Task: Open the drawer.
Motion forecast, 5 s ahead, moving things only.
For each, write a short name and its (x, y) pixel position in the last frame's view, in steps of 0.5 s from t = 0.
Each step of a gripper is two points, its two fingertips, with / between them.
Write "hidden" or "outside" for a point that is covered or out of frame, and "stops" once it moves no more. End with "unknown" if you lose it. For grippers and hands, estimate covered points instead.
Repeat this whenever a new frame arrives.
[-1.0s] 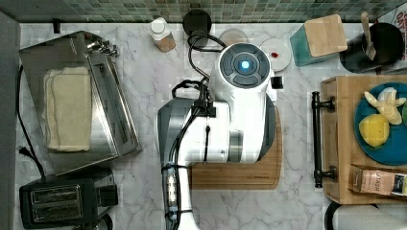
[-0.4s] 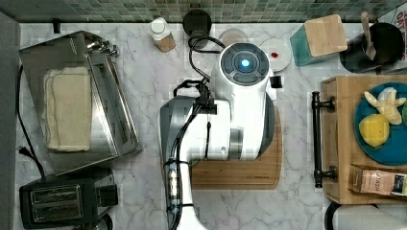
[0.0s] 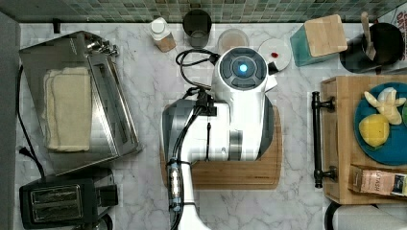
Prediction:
wooden drawer with black handle: (365, 140) (365, 140) (365, 140) (365, 140) (365, 140) (365, 140) (365, 140) (365, 140) (361, 140) (351, 140) (334, 140)
gripper: (245, 107)/(214, 97) (276, 110)/(245, 107) (307, 118)/(277, 117) (339, 132)/(308, 127) (342, 135)/(311, 130) (338, 128)/(308, 123) (325, 133)/(297, 129) (331, 131)/(303, 127) (323, 137)/(296, 133) (311, 138)/(285, 140) (288, 136)/(264, 132)

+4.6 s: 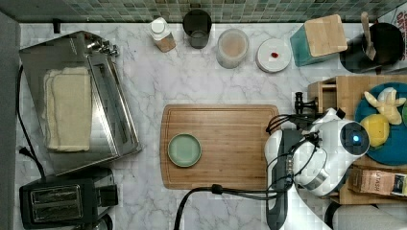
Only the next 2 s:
wooden drawer with black handle: (348, 140) (331, 140) (313, 140) (300, 140) (300, 140)
gripper: (307, 139)/(281, 140) (282, 135)/(258, 130) (255, 135)/(230, 131) stops

